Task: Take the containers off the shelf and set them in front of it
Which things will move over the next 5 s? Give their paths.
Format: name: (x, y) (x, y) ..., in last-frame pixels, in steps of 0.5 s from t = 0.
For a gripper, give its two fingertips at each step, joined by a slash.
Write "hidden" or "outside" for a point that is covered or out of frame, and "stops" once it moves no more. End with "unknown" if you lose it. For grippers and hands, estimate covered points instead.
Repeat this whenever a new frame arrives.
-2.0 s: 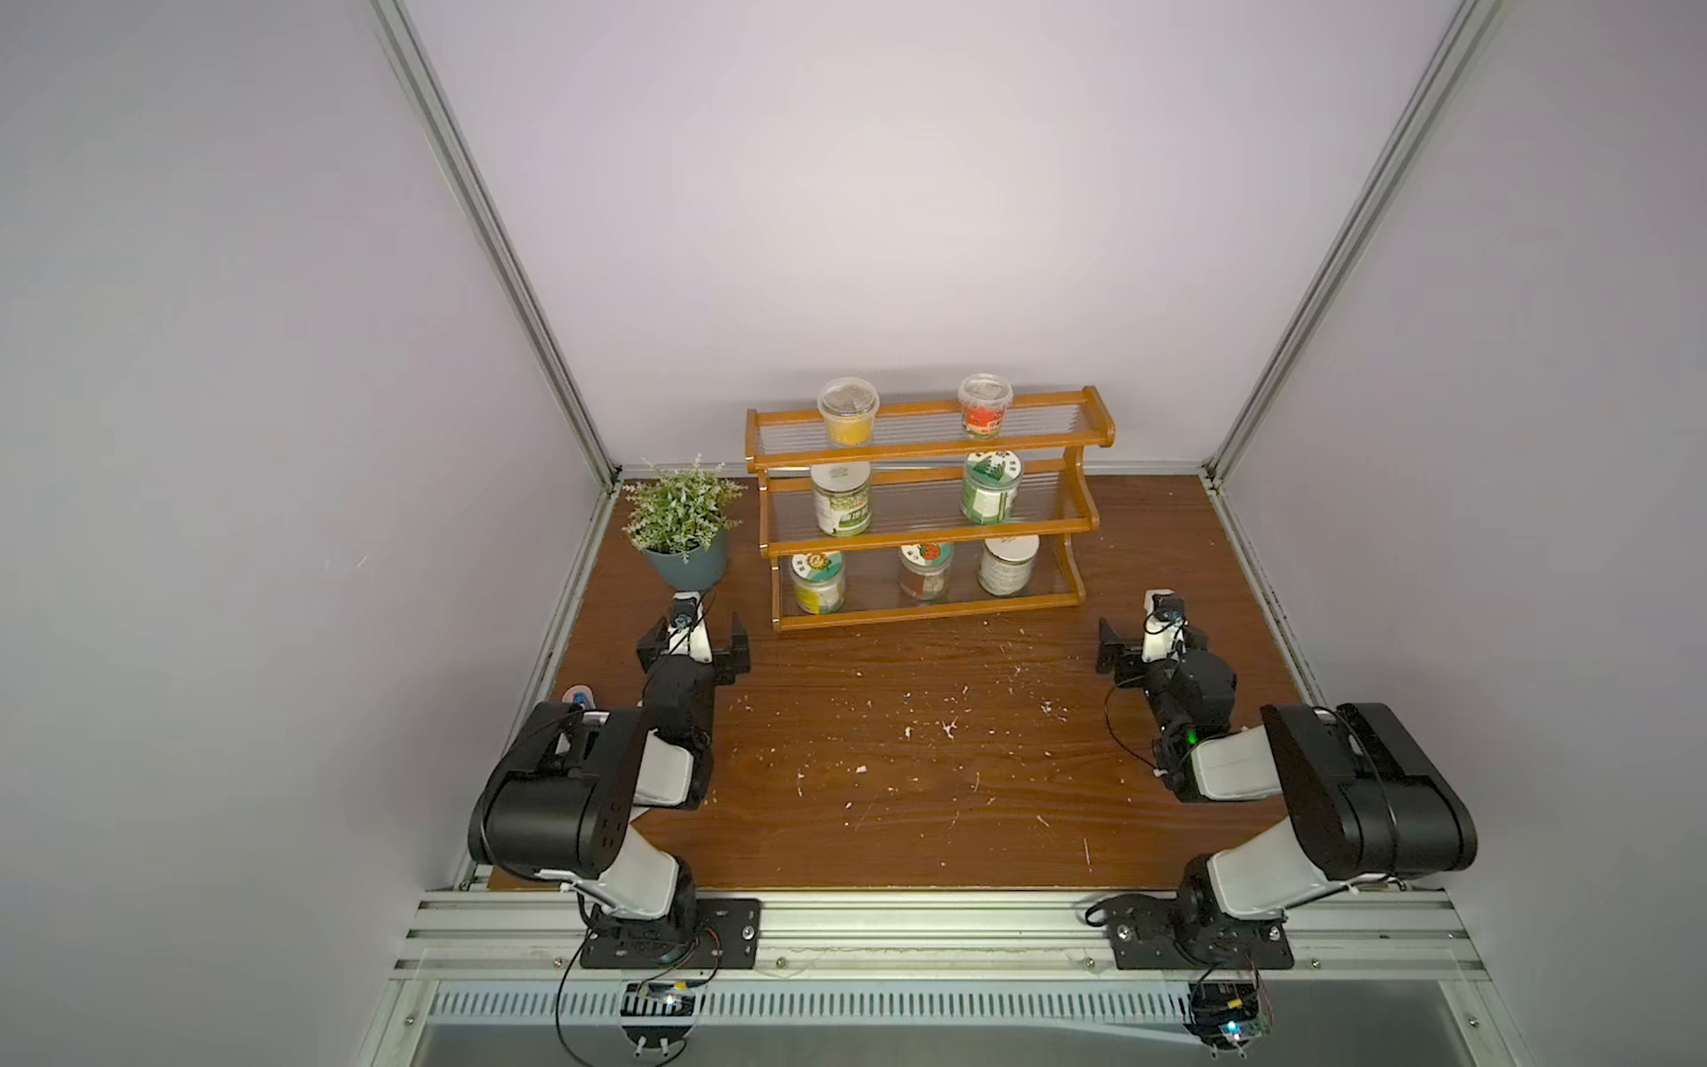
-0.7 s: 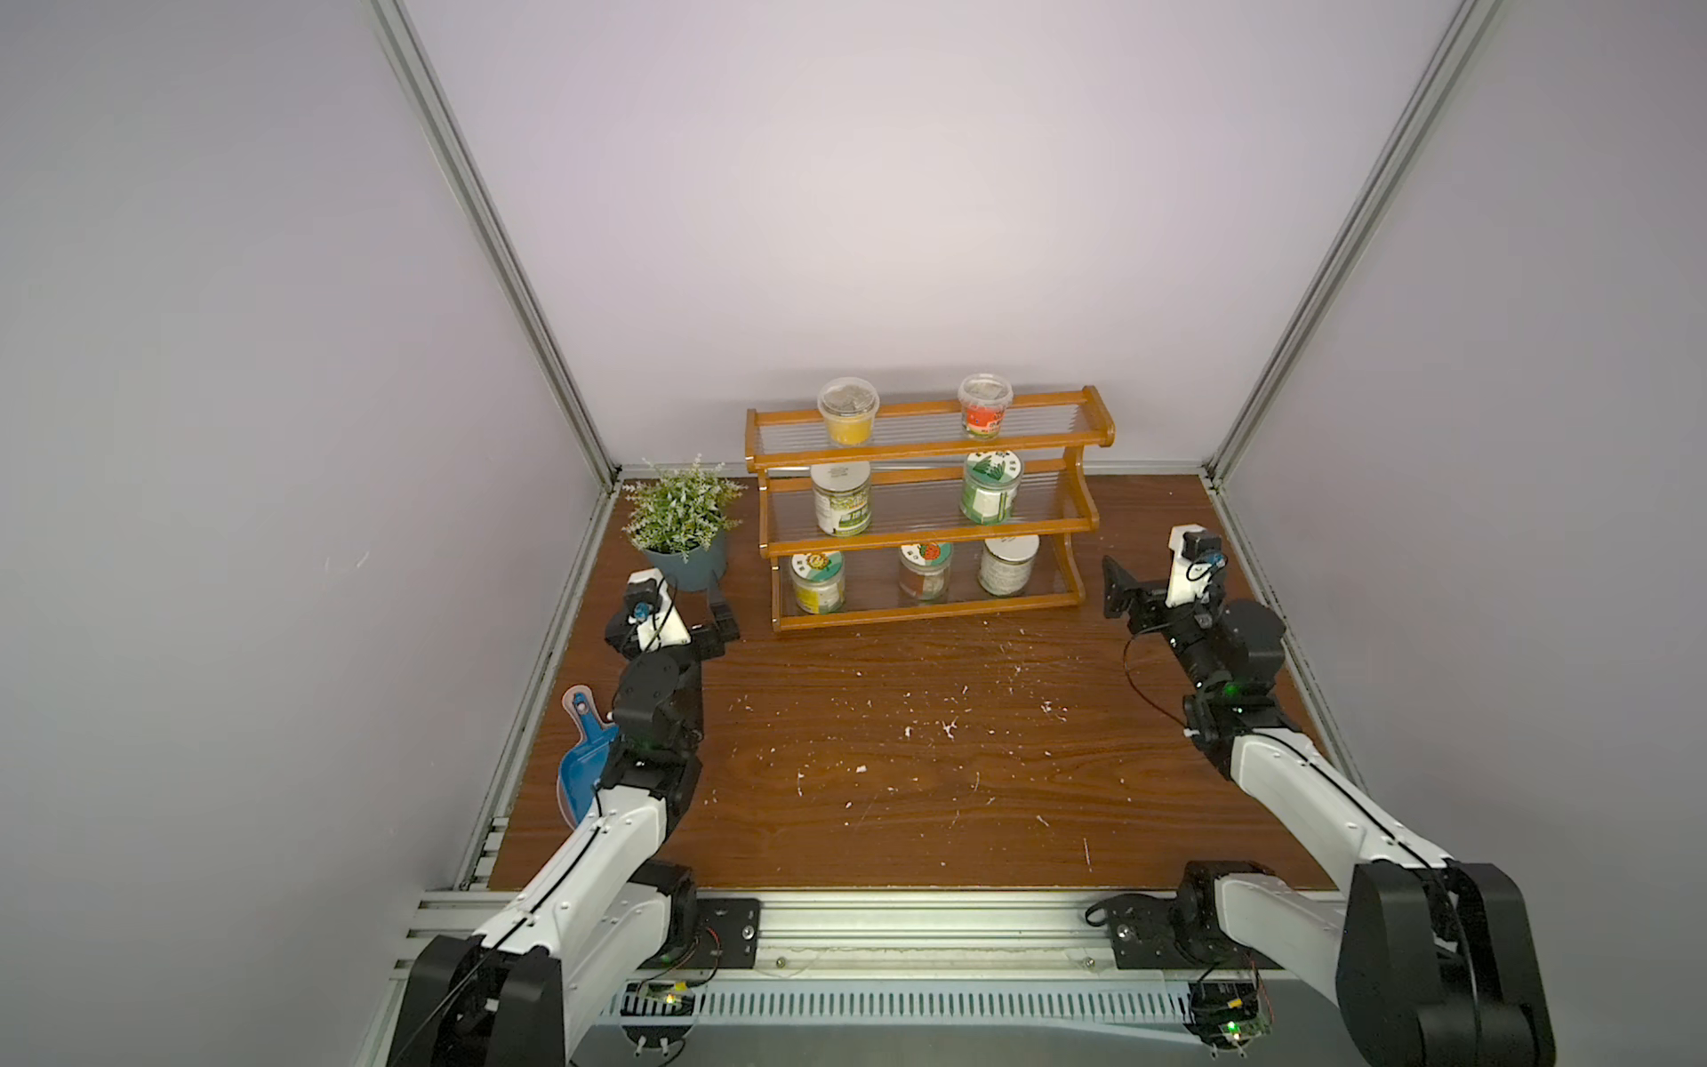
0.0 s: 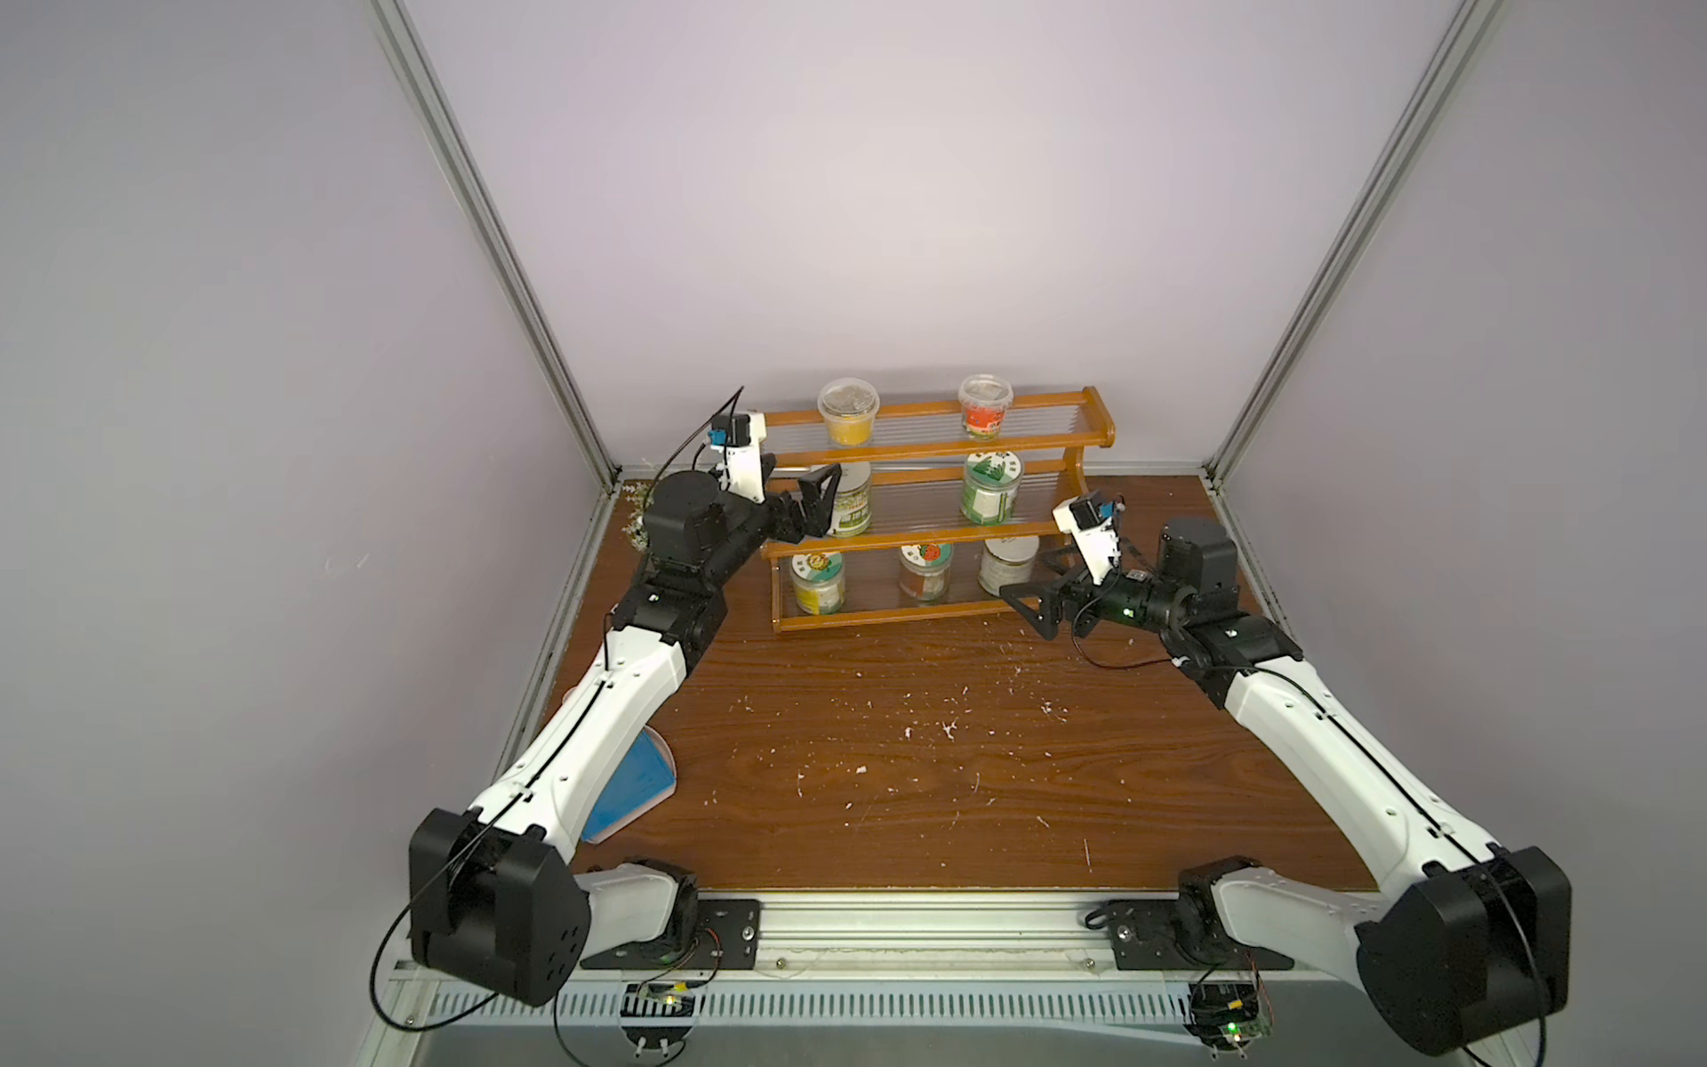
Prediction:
clear tub with yellow label: (848, 411) (848, 411) (851, 411) (851, 393) (842, 399) (834, 462) (849, 579) (862, 654) (874, 688) (873, 674) (872, 670)
robot's left gripper: (778, 459)/(838, 468) (813, 400)/(872, 419) (830, 403)/(883, 421) (837, 401)/(879, 416) (828, 405)/(871, 421) (811, 456)/(857, 475) (833, 566)/(876, 593) (851, 653)/(891, 682) (858, 676)/(896, 703) (856, 667)/(895, 690) (853, 661)/(896, 686)

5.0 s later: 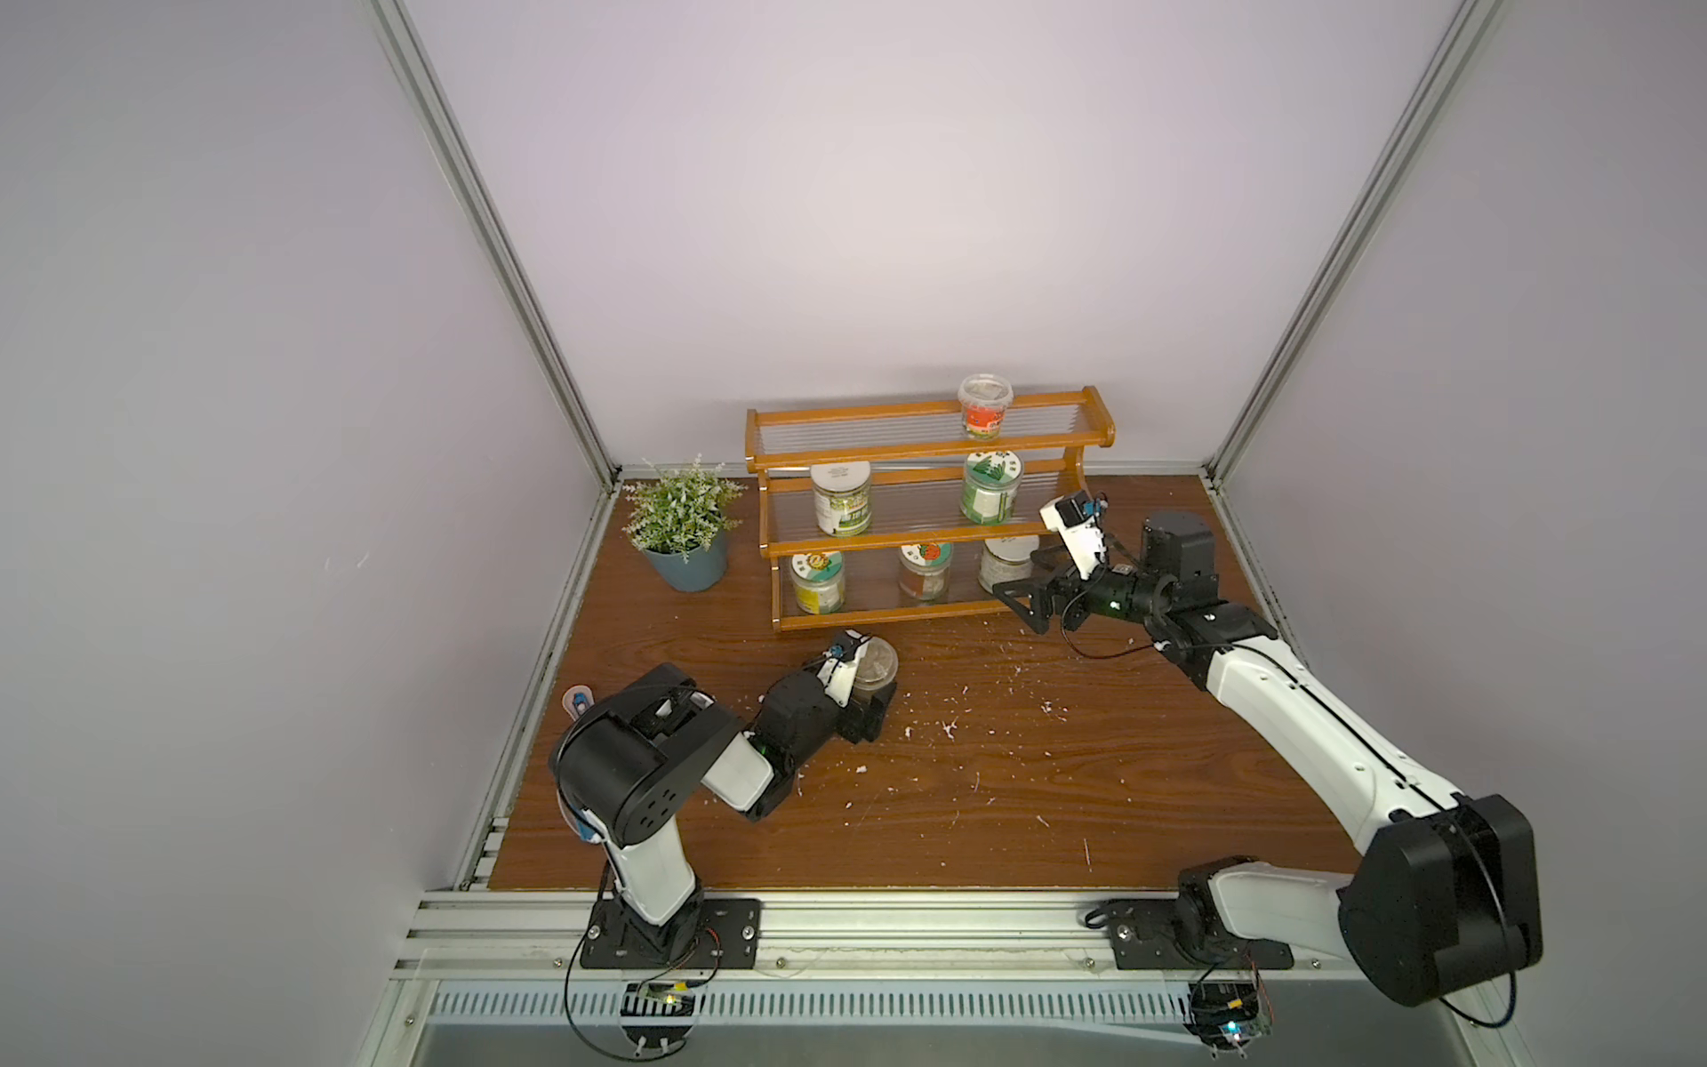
clear tub with red label: (984, 405) (984, 405) (984, 405) (984, 405) (984, 405) (984, 405) (979, 405) (985, 419) (981, 543) (960, 651) (939, 664)
robot's left gripper: (852, 660)/(896, 686) (842, 665)/(892, 695) (836, 656)/(889, 683) (880, 534)/(933, 565) (879, 522)/(928, 551) (872, 523)/(922, 551) (868, 525)/(917, 551) (858, 529)/(907, 555) (847, 552)/(895, 577) (847, 563)/(894, 587) (846, 566)/(892, 590)
robot's right gripper: (996, 587)/(1031, 557) (996, 587)/(1031, 557) (999, 582)/(1035, 552) (1000, 503)/(1042, 468) (978, 420)/(1027, 398) (961, 409)/(1006, 391) (956, 410)/(991, 395) (961, 424)/(996, 402) (964, 586)/(993, 551) (940, 668)/(969, 637) (921, 679)/(950, 649)

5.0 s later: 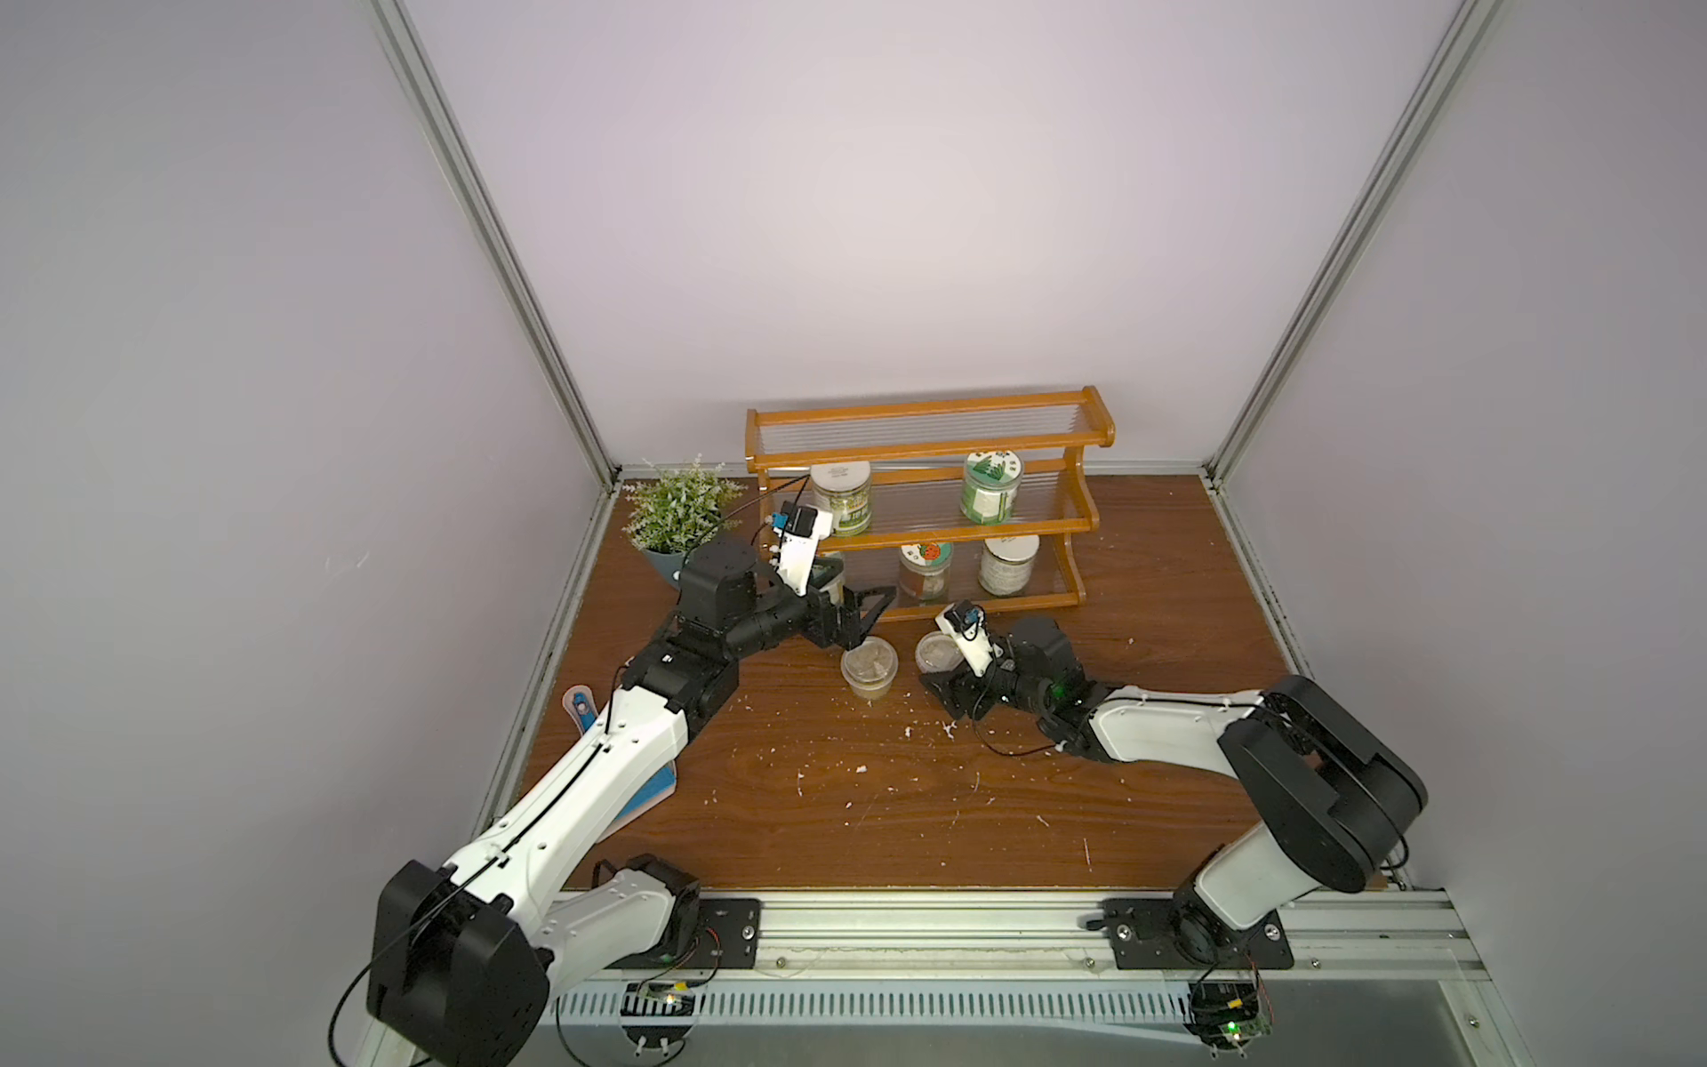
robot's left gripper: (846, 566)/(892, 590) (842, 571)/(889, 593) (835, 578)/(884, 599) (816, 573)/(870, 589) (813, 530)/(870, 539) (815, 503)/(873, 508) (818, 486)/(876, 492) (824, 484)/(873, 490) (820, 486)/(869, 493) (819, 495)/(876, 507) (822, 473)/(880, 488)
robot's right gripper: (921, 679)/(950, 649) (916, 686)/(950, 652) (925, 690)/(965, 651) (952, 662)/(993, 620) (982, 638)/(1026, 597) stops

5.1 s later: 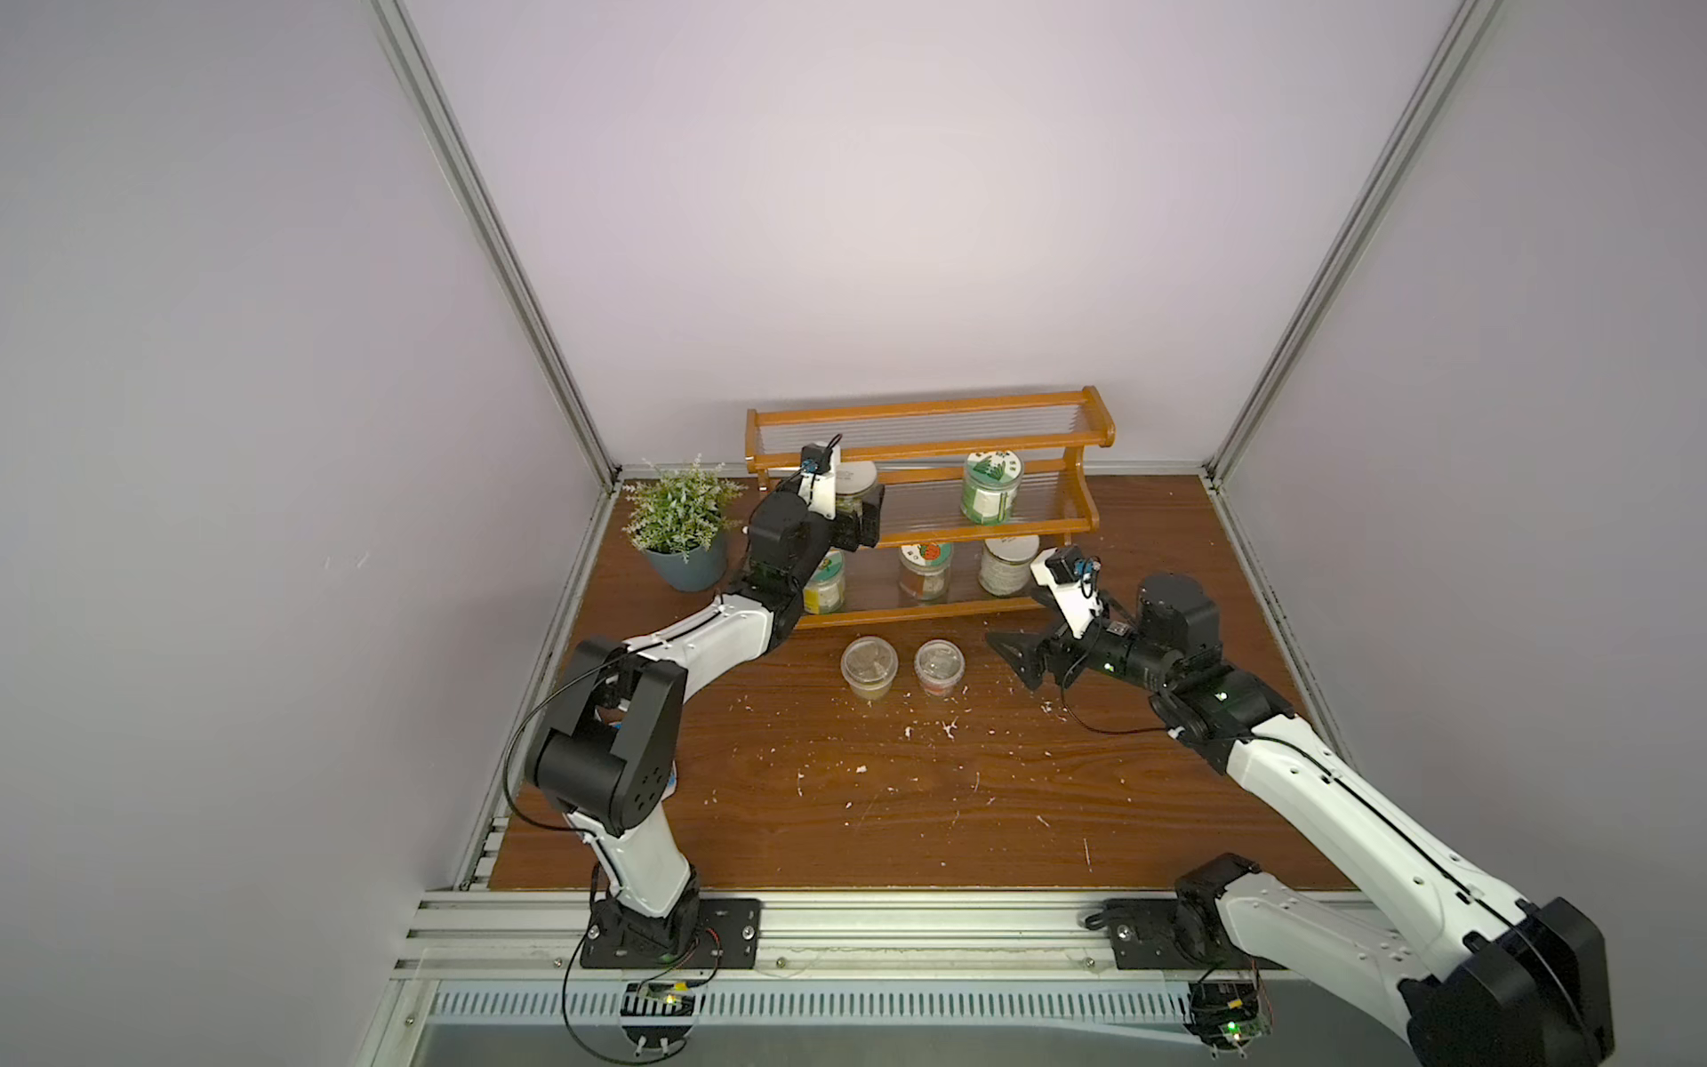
white-lidded jar with green label: (848, 493) (848, 493) (842, 500) (840, 528) (919, 623) (987, 640) (1022, 649) stops
robot's left gripper: (824, 473)/(882, 488) (830, 474)/(881, 488) (825, 478)/(876, 493) (824, 510)/(877, 528) (904, 601)/(952, 632) (974, 617)/(1017, 650) (1015, 624)/(1053, 658) (1031, 625)/(1069, 664) (1029, 623)/(1067, 665) (1026, 612)/(1064, 657) (963, 602)/(1007, 649)
robot's right gripper: (989, 635)/(1029, 593) (990, 633)/(1030, 591) (989, 630)/(1029, 589) (989, 629)/(1028, 588) (1005, 616)/(1053, 584) (1075, 595)/(1138, 580) (1078, 631)/(1138, 612) (1077, 639)/(1135, 621) (1071, 641)/(1128, 623) (1067, 635)/(1122, 618) (1047, 604)/(1099, 588)

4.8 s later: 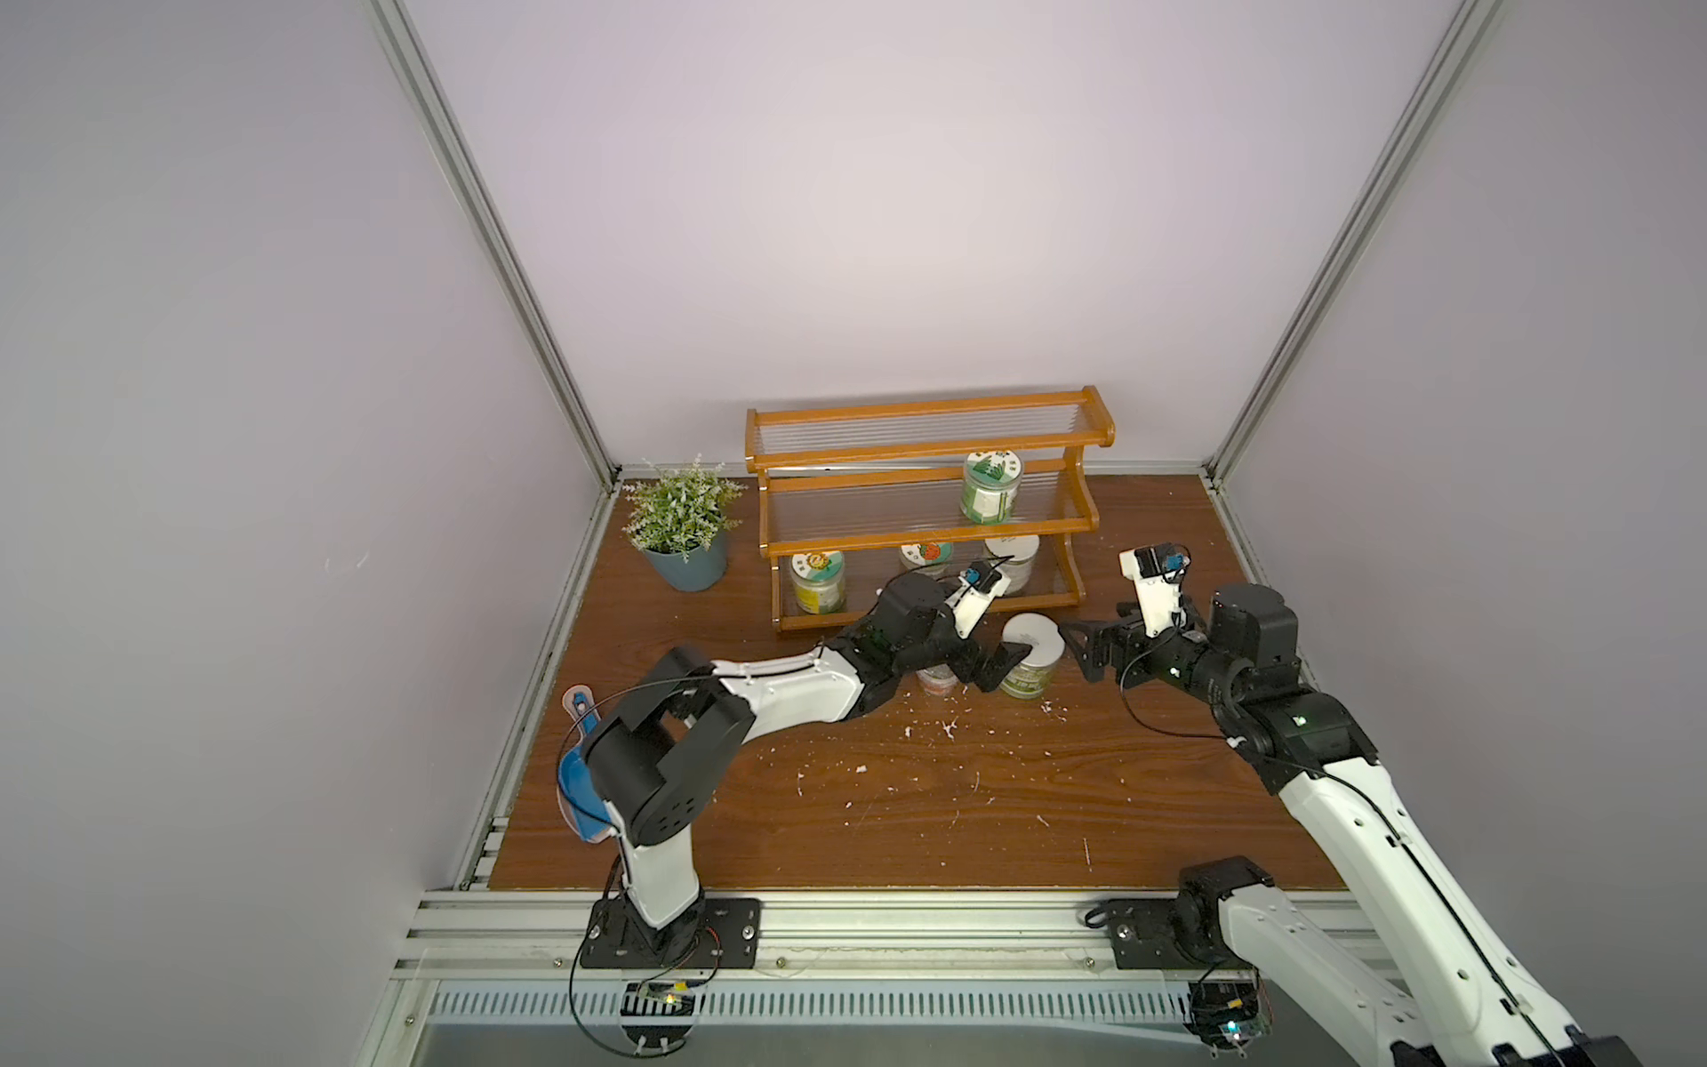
green jar with tree-print lid: (990, 485) (990, 485) (990, 485) (987, 485) (987, 483) (995, 489) (988, 508) (936, 630) (887, 727) (872, 742) (870, 743)
robot's left gripper: (990, 607)/(1031, 652) (908, 597)/(957, 636) (849, 585)/(903, 616) (846, 593)/(900, 623) (845, 597)/(898, 627) (842, 597)/(897, 626) (835, 593)/(890, 620) (805, 592)/(863, 614) (788, 595)/(847, 610) stops
robot's right gripper: (1061, 624)/(1115, 607) (1006, 573)/(1053, 557) (978, 513)/(1027, 496) (968, 491)/(1016, 471) (964, 479)/(1010, 461) (966, 484)/(1009, 466) (960, 512)/(1002, 485) (913, 643)/(943, 593) (869, 760)/(891, 704) (857, 763)/(880, 710) (853, 765)/(877, 712)

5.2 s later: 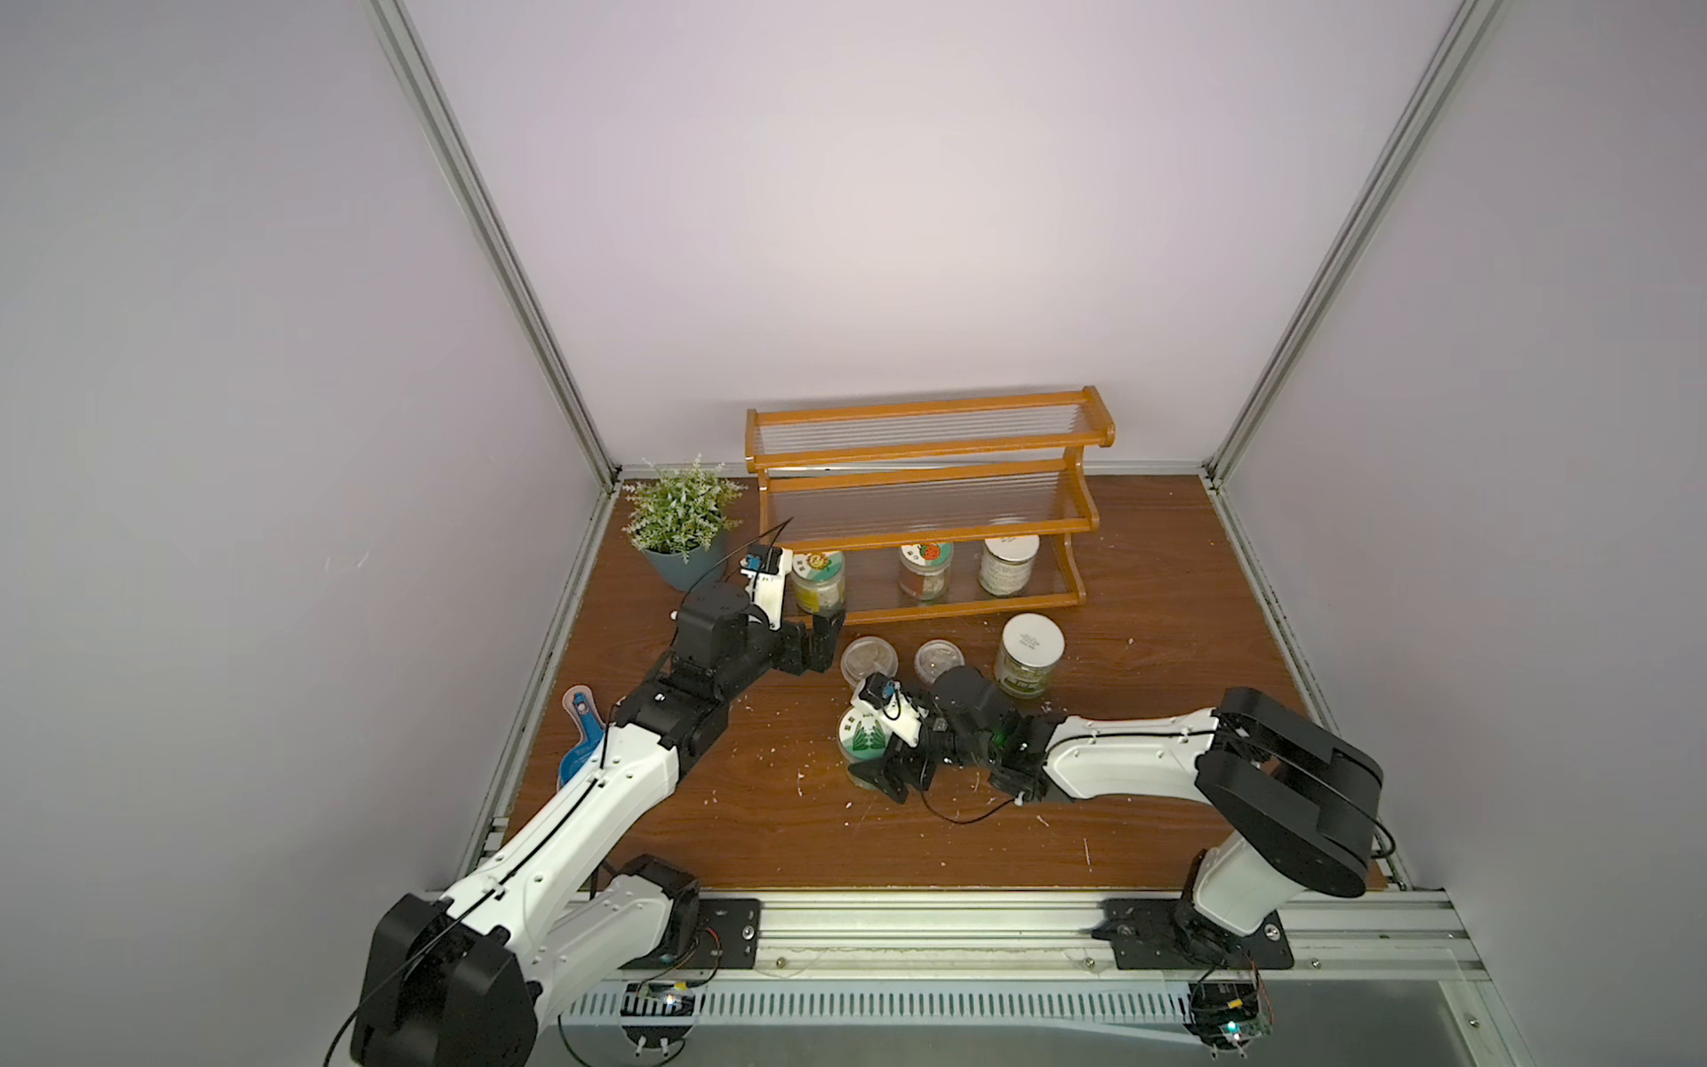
yellow jar with flower-print lid: (819, 579) (819, 579) (819, 579) (819, 579) (819, 579) (819, 579) (820, 579) (821, 579) (822, 581) (822, 592) (893, 656)
robot's left gripper: (784, 599)/(843, 612) (785, 599)/(843, 612) (781, 595)/(840, 608) (765, 593)/(826, 604) (776, 595)/(834, 604) (794, 584)/(849, 591) (790, 566)/(847, 571) (800, 569)/(852, 574) (804, 566)/(853, 573) (800, 587)/(852, 597) (874, 643)/(925, 671)
robot's right gripper: (851, 771)/(875, 714) (860, 765)/(886, 702) (902, 684)/(940, 631) (880, 637)/(921, 592) (880, 642)/(918, 596) (893, 647)/(930, 598) (898, 645)/(935, 596) (902, 642)/(939, 593) (903, 642)/(940, 593) (903, 642)/(940, 593) (950, 626)/(994, 580)

